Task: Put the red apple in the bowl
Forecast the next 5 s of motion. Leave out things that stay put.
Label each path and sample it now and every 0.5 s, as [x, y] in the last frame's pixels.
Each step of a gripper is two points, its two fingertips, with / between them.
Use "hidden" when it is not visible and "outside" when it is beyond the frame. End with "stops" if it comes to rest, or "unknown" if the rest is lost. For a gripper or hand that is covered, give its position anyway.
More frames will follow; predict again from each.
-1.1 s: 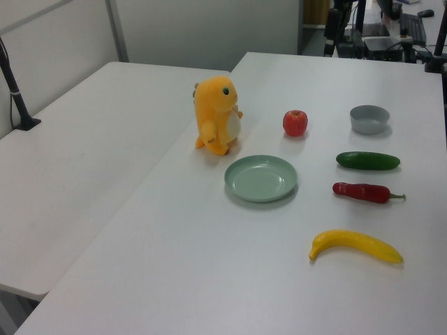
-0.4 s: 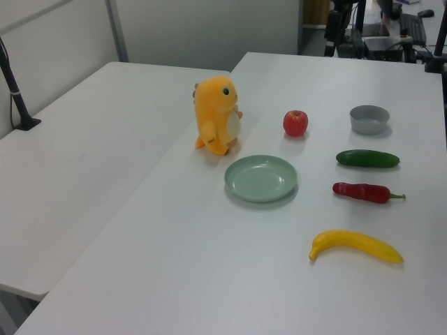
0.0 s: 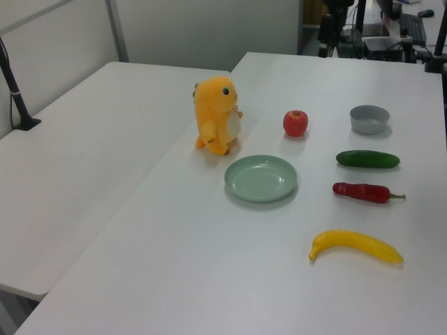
red apple: [295, 124] [295, 124] [295, 124] [295, 124] [296, 123] [296, 123] [296, 119] [302, 93] [325, 62] [350, 61] [373, 81]
gripper: [333, 47]/[323, 57] [306, 64]/[294, 75] [299, 84]/[286, 95] [299, 98]/[287, 110] [301, 109]/[289, 123] [302, 115]/[292, 130] [301, 115]/[292, 128] [304, 89]/[295, 101] [334, 52]/[325, 63] [352, 55]/[347, 67] [376, 75]/[375, 85]

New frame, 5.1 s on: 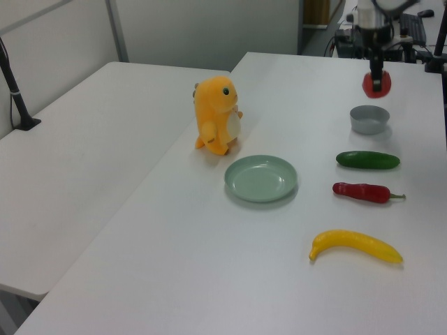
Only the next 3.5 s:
red apple: [376, 84] [376, 100] [371, 108] [371, 114] stops
gripper: [378, 80]/[377, 90] [378, 95]/[377, 107] [372, 101]/[371, 113] [373, 100]/[371, 115] [371, 83]/[366, 97] [356, 50]/[344, 61] [346, 33]/[332, 41] [339, 41]/[328, 50]

